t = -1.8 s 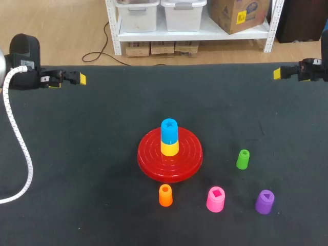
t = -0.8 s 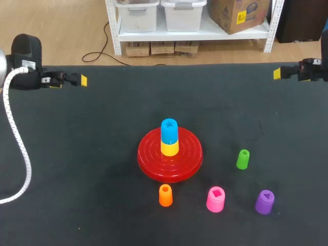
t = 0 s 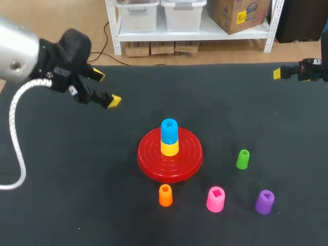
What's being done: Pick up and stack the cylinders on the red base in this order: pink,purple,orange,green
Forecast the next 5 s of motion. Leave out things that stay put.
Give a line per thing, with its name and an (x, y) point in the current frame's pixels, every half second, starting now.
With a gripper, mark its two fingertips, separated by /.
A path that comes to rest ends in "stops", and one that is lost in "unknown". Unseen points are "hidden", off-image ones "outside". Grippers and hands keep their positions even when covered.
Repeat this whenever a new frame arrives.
robot's left gripper: (102, 79)/(117, 101) (115, 99)/(114, 129) (115, 100)/(110, 129) stops
robot's right gripper: (276, 76)/(299, 78) (276, 76)/(299, 78) (276, 76)/(299, 78) (276, 76)/(299, 78) (276, 76)/(299, 78) (273, 76)/(295, 75) (256, 129)/(275, 113) (248, 159)/(258, 133) (246, 181)/(251, 151) (251, 179)/(254, 150) (237, 195)/(233, 160)

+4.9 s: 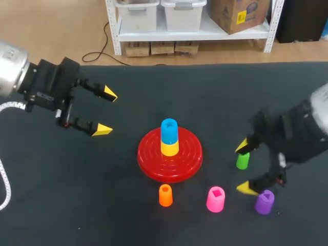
pink cylinder: (216, 199) (216, 199) (216, 199) (216, 199) (216, 198) (217, 200) (217, 200) (217, 200) (216, 200) (211, 189) (199, 160)
robot's right gripper: (240, 187)/(239, 153) (230, 217)/(227, 179) (218, 209)/(219, 173) (214, 206)/(216, 173) (215, 197)/(216, 182) (217, 206)/(218, 181) (220, 203)/(221, 184) (218, 201)/(219, 185) (218, 202)/(218, 188) (213, 193)/(214, 180) (200, 159)/(202, 146)

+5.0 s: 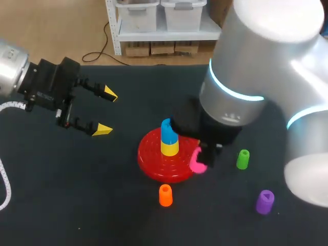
pink cylinder: (199, 160) (179, 132) (168, 120) (169, 122) (167, 118) (165, 114) (167, 112) (169, 115) (169, 117) stops
robot's right gripper: (200, 159)/(202, 146) (179, 130)/(183, 117) (168, 121)/(171, 108) (170, 122)/(173, 110) (173, 121)/(177, 109) (162, 112)/(167, 101) (164, 110)/(169, 99) (166, 113)/(172, 102) (167, 115)/(172, 105) (166, 115)/(171, 104) (169, 117)/(173, 107)

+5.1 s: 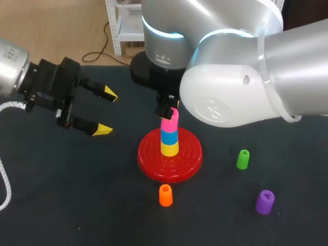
robot's right gripper: (168, 118)/(173, 107) (164, 118)/(170, 108) (166, 116)/(171, 106) (166, 106)/(173, 90) (192, 119)/(201, 88) (216, 136)/(221, 104) (220, 139)/(225, 106) (223, 145)/(226, 112) (261, 176)/(257, 141) (275, 199)/(269, 163) (269, 206)/(263, 171)

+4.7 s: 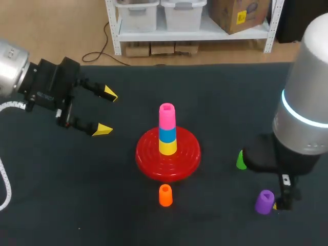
purple cylinder: (265, 202) (265, 202) (265, 202) (265, 202) (265, 202) (265, 202) (265, 202) (265, 202) (265, 202) (263, 197) (261, 193)
robot's right gripper: (277, 205)/(271, 169) (268, 207)/(262, 172) (271, 207)/(265, 172) (274, 210)/(267, 174) (271, 214)/(265, 180) (275, 214)/(268, 180) (272, 210)/(266, 185) (269, 205)/(266, 188) (268, 203)/(265, 187) (267, 201)/(265, 189) (266, 194)/(263, 182)

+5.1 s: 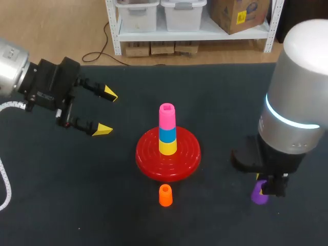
purple cylinder: (261, 192) (232, 158) (196, 124) (172, 104) (167, 100) (167, 101) (168, 102) (168, 103) (167, 104) (167, 104) hidden
robot's right gripper: (264, 191)/(261, 179) (235, 157)/(234, 145) (197, 122)/(197, 110) (170, 99)/(171, 88) (164, 97)/(166, 87) (166, 99)/(168, 88) (168, 99)/(170, 89) (167, 104)/(169, 94) (165, 102)/(169, 85) (183, 126)/(182, 92) (189, 179)/(185, 143)

